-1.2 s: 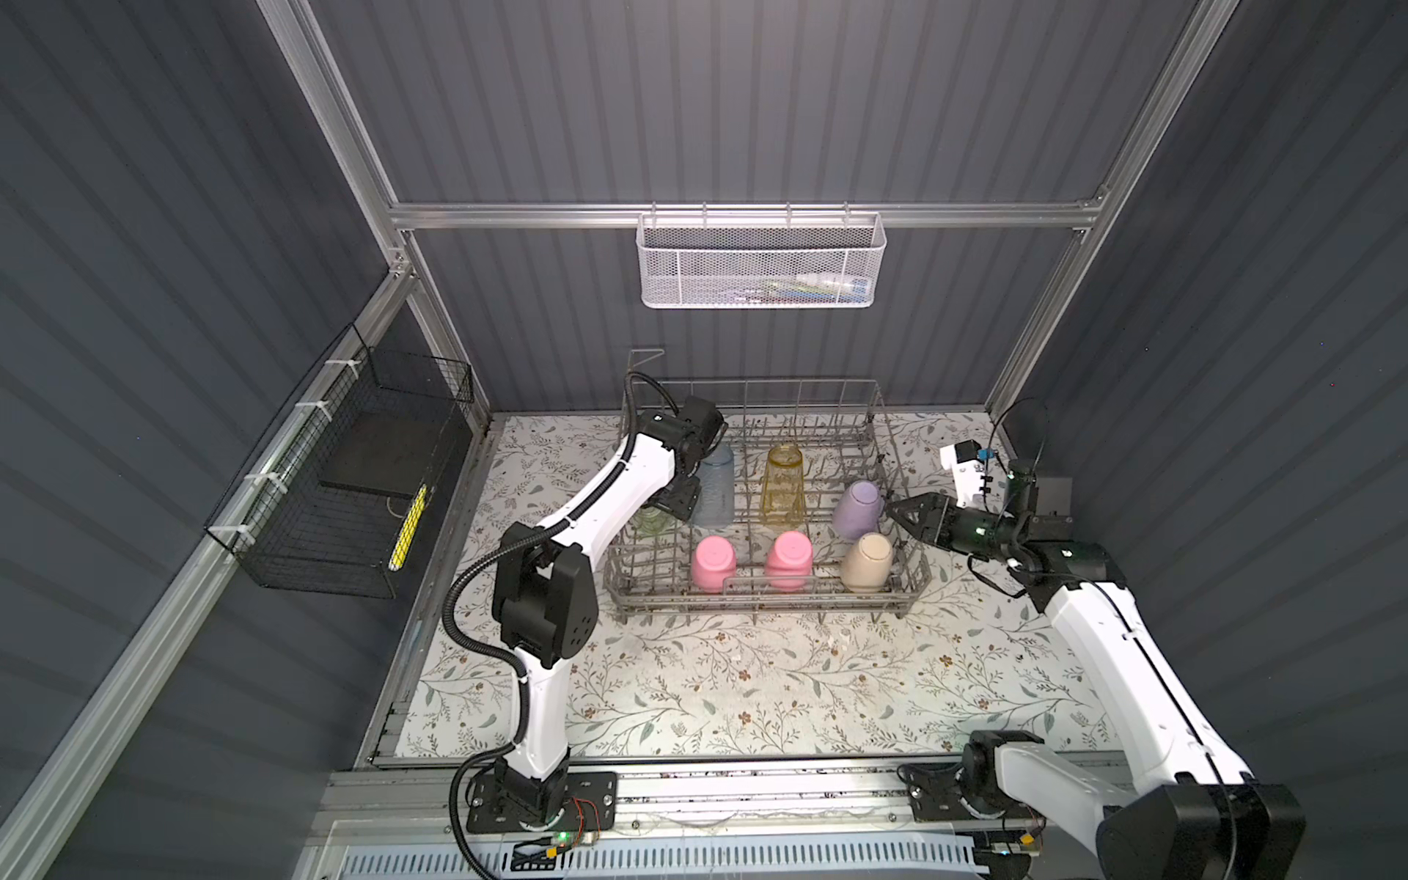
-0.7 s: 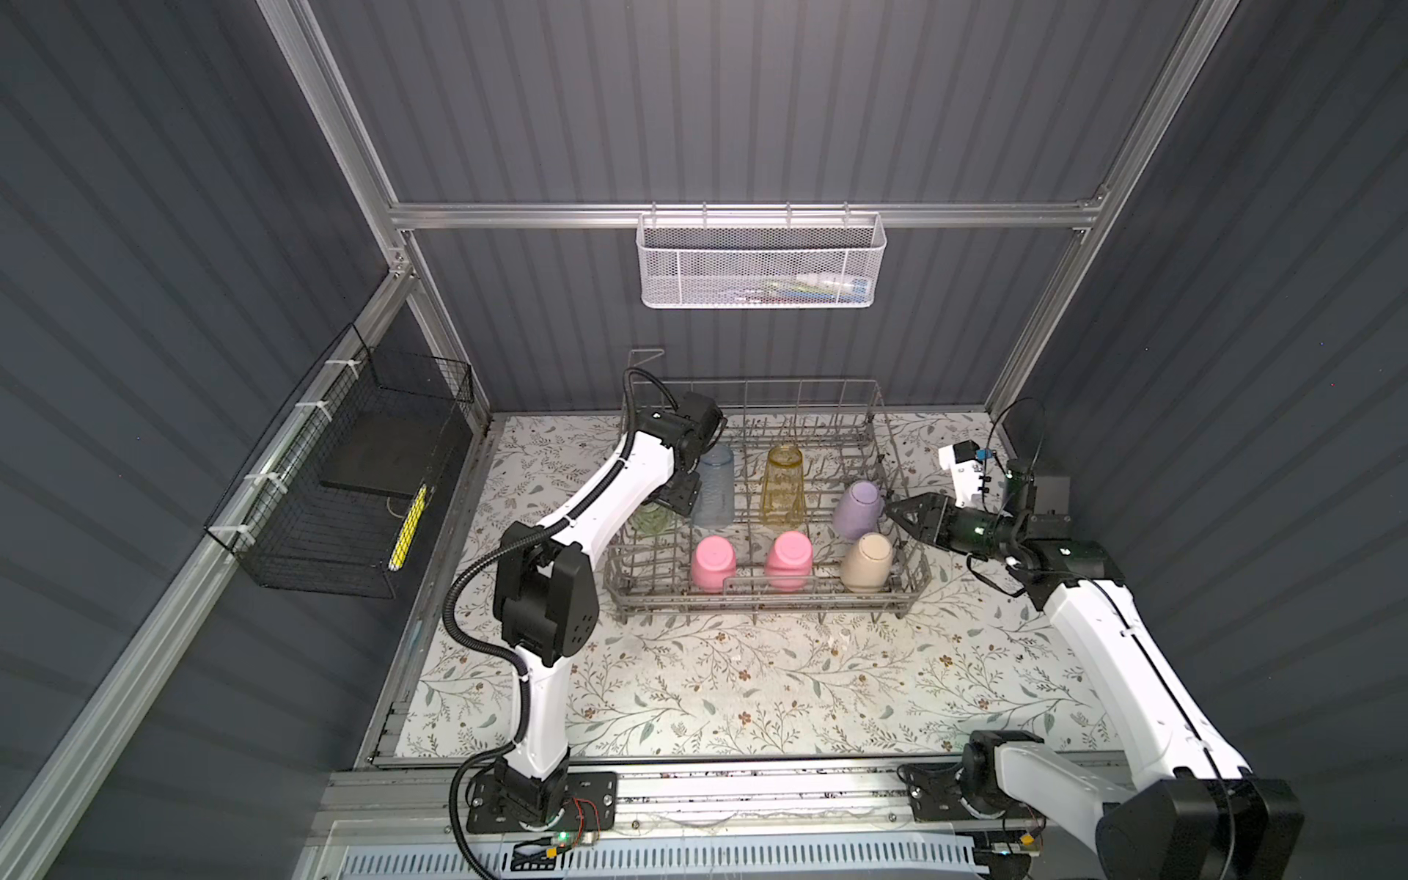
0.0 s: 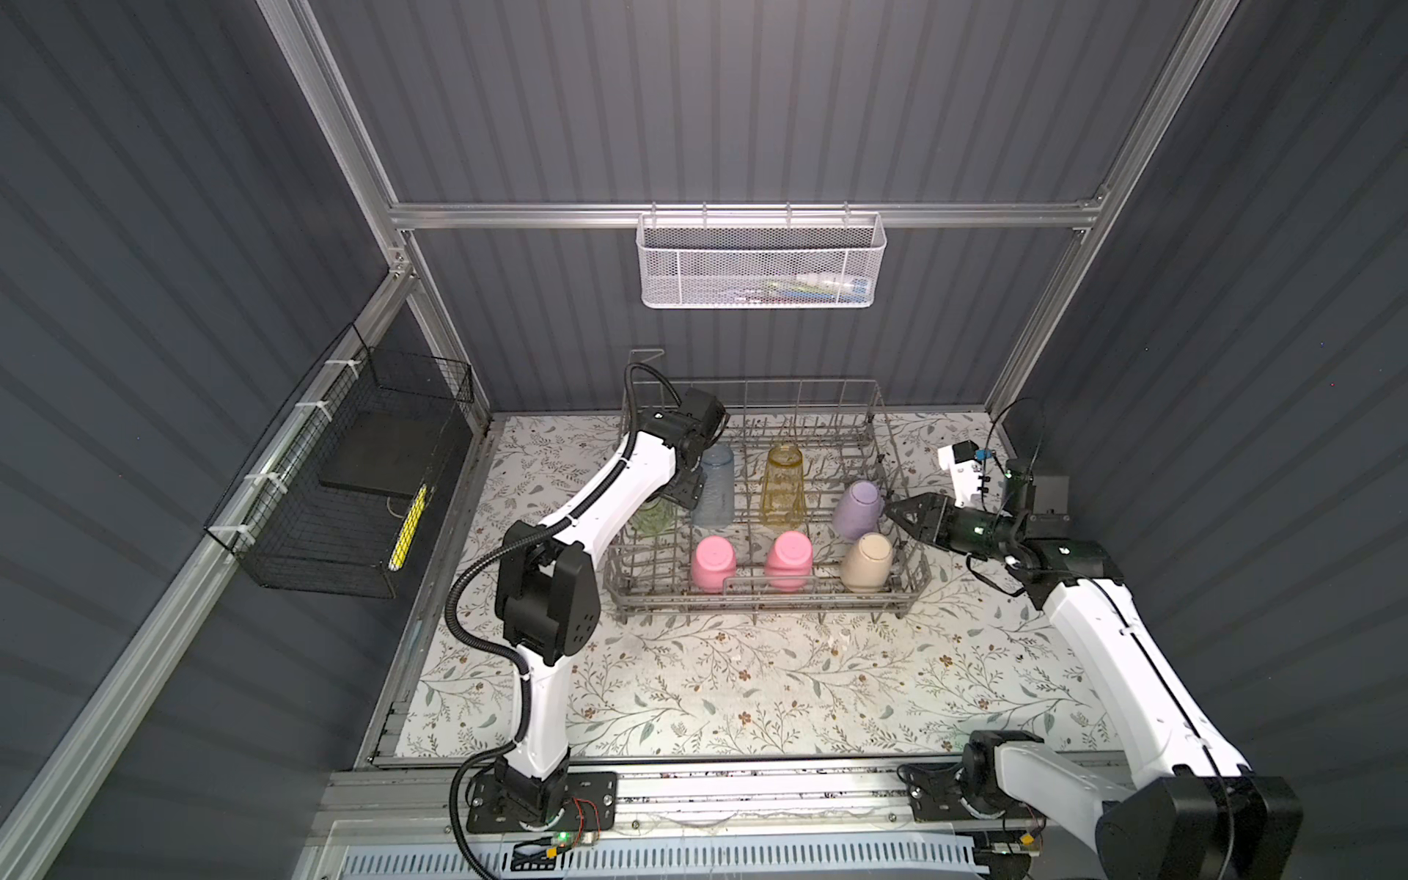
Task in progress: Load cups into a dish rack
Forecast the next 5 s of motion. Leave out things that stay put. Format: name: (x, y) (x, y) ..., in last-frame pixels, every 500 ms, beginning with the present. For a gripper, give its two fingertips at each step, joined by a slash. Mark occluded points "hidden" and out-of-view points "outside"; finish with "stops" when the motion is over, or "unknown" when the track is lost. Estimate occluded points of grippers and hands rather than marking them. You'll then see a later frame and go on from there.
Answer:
robot's left gripper: (633, 475)/(677, 494) (637, 459)/(685, 478) (640, 444)/(689, 463) (648, 442)/(699, 460) (648, 442)/(703, 456) (658, 466)/(703, 469) (651, 481)/(696, 483) (646, 479)/(693, 484) (642, 475)/(691, 480) (636, 453)/(688, 458) (614, 428)/(676, 431)

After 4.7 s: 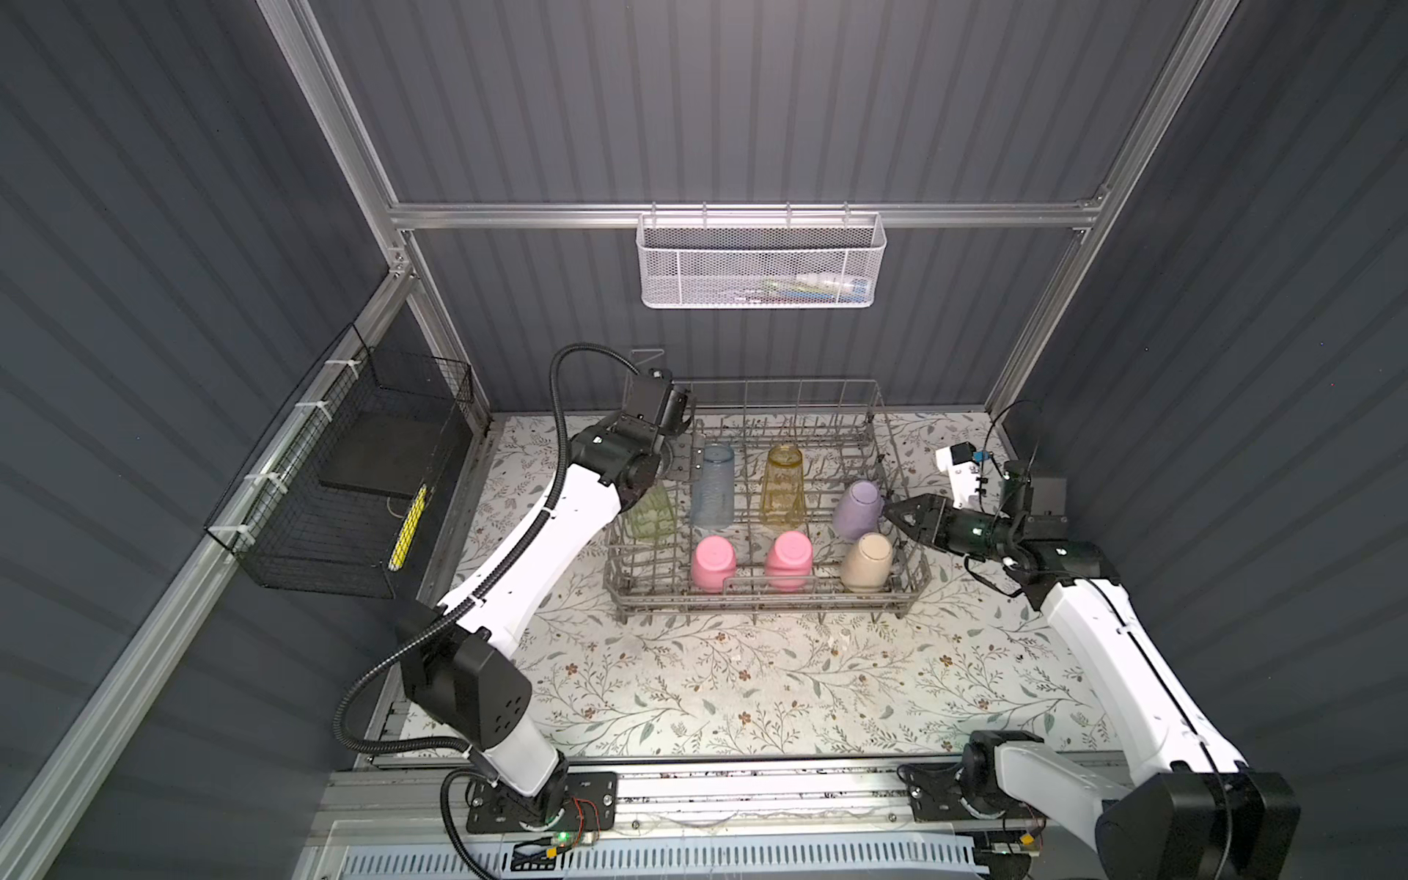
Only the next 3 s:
robot's left gripper: (639, 447)/(692, 452) (562, 423)/(633, 421) (481, 485)/(546, 467) (481, 538)/(538, 517) (509, 545)/(562, 529) (537, 545)/(588, 535) (540, 539)/(591, 531)
robot's right gripper: (884, 510)/(893, 514) (907, 491)/(920, 495) (963, 461)/(989, 467) (971, 491)/(1004, 502) (967, 499)/(1004, 512) (953, 525)/(991, 537) (944, 526)/(983, 536)

